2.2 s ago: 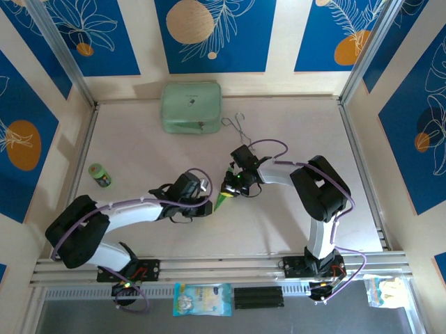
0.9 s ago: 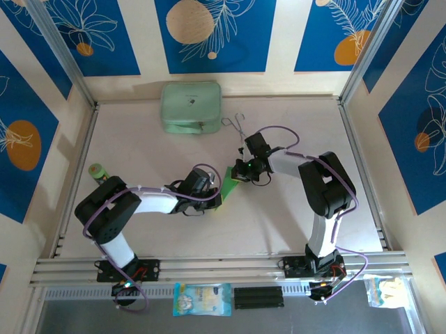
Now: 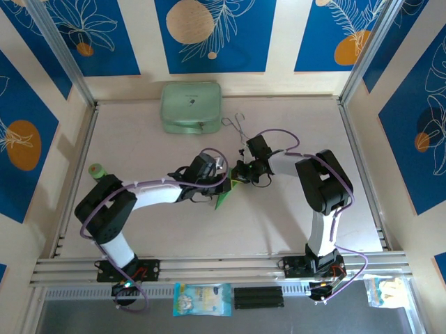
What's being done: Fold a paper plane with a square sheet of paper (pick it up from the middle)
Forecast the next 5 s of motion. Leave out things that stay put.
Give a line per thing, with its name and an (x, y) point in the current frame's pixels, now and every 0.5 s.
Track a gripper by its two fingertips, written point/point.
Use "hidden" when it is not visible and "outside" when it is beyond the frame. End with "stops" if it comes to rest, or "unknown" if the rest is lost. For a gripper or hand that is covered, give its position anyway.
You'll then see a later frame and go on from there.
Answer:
robot's left gripper: (230, 186)/(230, 186) (227, 191)/(227, 191) (227, 191)/(227, 191) (226, 191)/(227, 191) (226, 192)/(226, 192) (227, 194)/(227, 194) (228, 192)/(229, 192) (235, 190)/(236, 190) (227, 198)/(227, 198) (212, 209)/(213, 209) (186, 188)/(204, 184)
robot's right gripper: (233, 179)/(234, 179) (233, 179)/(234, 179) (232, 179)/(233, 179) (233, 184)/(233, 184) (246, 173)/(247, 173) (246, 167)/(247, 167) (237, 180)/(238, 180) (237, 179)/(238, 180) (236, 180)/(237, 180) (237, 178)/(238, 178) (227, 172)/(238, 175)

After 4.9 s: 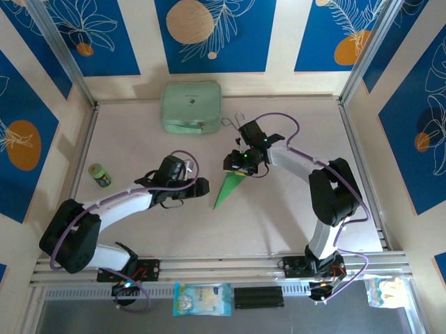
green paper plane: (231, 183) (231, 183) (231, 184) (226, 183) (212, 185) (203, 190) (209, 191) (210, 191) (210, 191) (209, 190) (208, 186)
robot's left gripper: (193, 190)/(207, 188) (166, 183)/(187, 177) (163, 187)/(184, 180) (164, 186)/(184, 180) (157, 181)/(177, 172) (165, 191)/(179, 181) (189, 193)/(195, 188) (201, 187)/(208, 182) (202, 187)/(203, 186) (202, 187)/(202, 186) (193, 187)/(194, 187)
robot's right gripper: (227, 170)/(237, 172) (223, 178)/(236, 181) (227, 183)/(238, 185) (233, 184)/(235, 184) (213, 173)/(213, 173) (212, 190)/(212, 190) (215, 190)/(215, 190) (214, 190)/(215, 190) (215, 190)/(215, 190) (216, 188)/(217, 188) (223, 184)/(223, 184)

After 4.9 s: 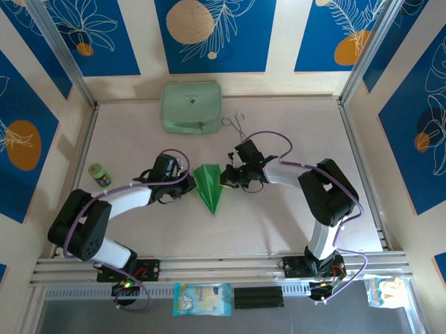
robot's left gripper: (196, 185)/(196, 185) (191, 192)/(191, 191) (190, 187)/(194, 184) (200, 196)/(204, 194) (202, 200)/(208, 197) (209, 202)/(215, 199) (210, 205)/(216, 203) (210, 200)/(218, 198) (209, 202)/(218, 200) (209, 203)/(216, 201) (211, 201)/(212, 201)

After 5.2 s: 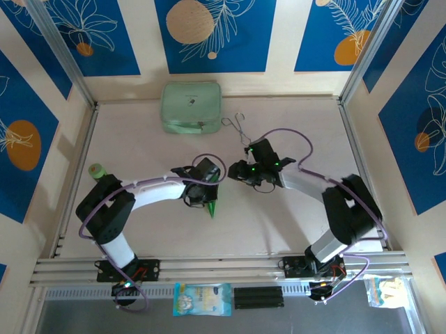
green paper plane: (211, 189) (217, 164) (218, 162) (218, 162) (219, 160) stops
robot's left gripper: (210, 198)/(211, 198) (216, 172)/(216, 172) (217, 172)/(219, 172) (215, 172)/(220, 172) (213, 170)/(222, 170) (212, 169)/(223, 169) (212, 169)/(223, 168) (211, 159)/(224, 158) (158, 146)/(185, 140) (109, 174)/(135, 168) (124, 164)/(149, 164)
robot's right gripper: (231, 175)/(238, 178) (258, 169)/(272, 175) (262, 170)/(276, 178) (260, 171)/(273, 178) (260, 173)/(272, 180) (259, 173)/(272, 180) (259, 173)/(271, 180) (259, 173)/(272, 181) (272, 146)/(296, 152) (296, 163)/(321, 169) (285, 156)/(309, 155)

